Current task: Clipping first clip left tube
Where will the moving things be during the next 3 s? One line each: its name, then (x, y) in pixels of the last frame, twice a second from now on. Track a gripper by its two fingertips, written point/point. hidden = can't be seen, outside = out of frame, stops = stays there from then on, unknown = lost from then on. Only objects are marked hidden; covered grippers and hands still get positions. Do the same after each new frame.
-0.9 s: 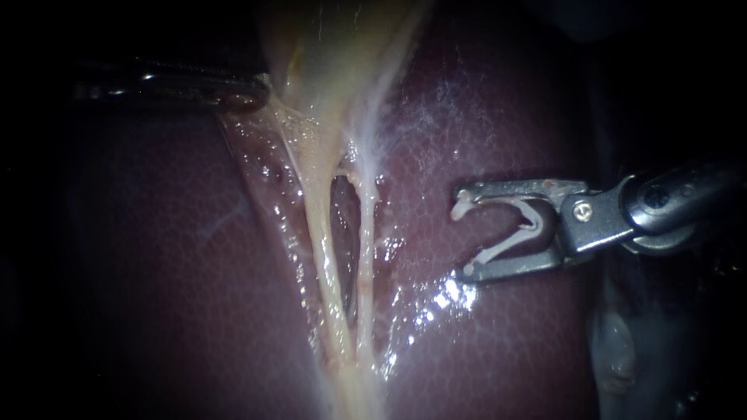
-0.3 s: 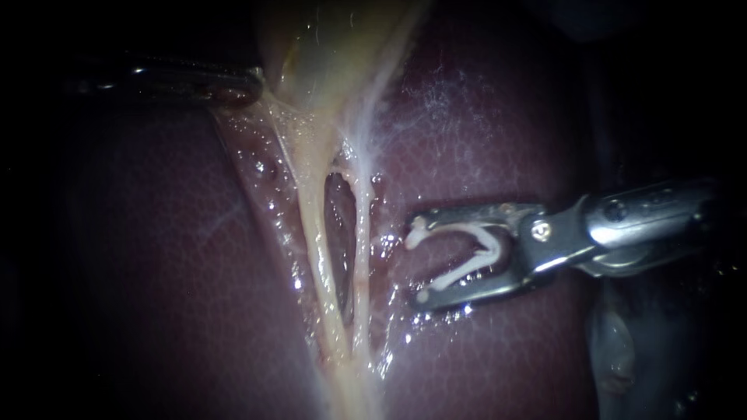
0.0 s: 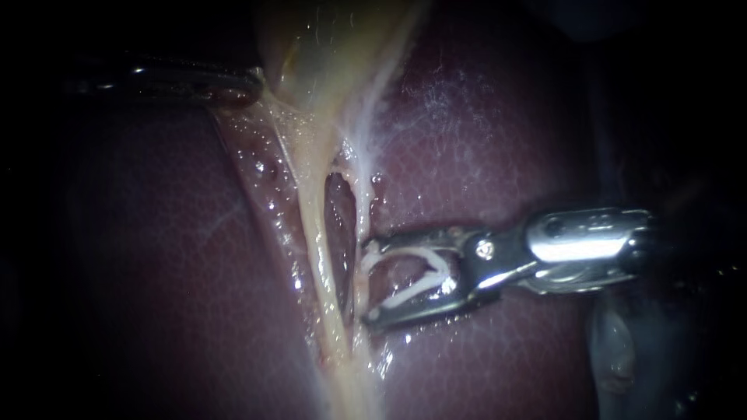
white plastic surgical clip: (409, 279) (386, 274) (382, 279) (363, 291) (339, 299) (315, 304) (315, 311)
right gripper: (366, 247)/(366, 322) (351, 247)/(351, 312) (347, 253)/(348, 316) (324, 270)/(327, 333) (297, 279)/(303, 342) (273, 283)/(282, 344) (271, 294)/(280, 348)

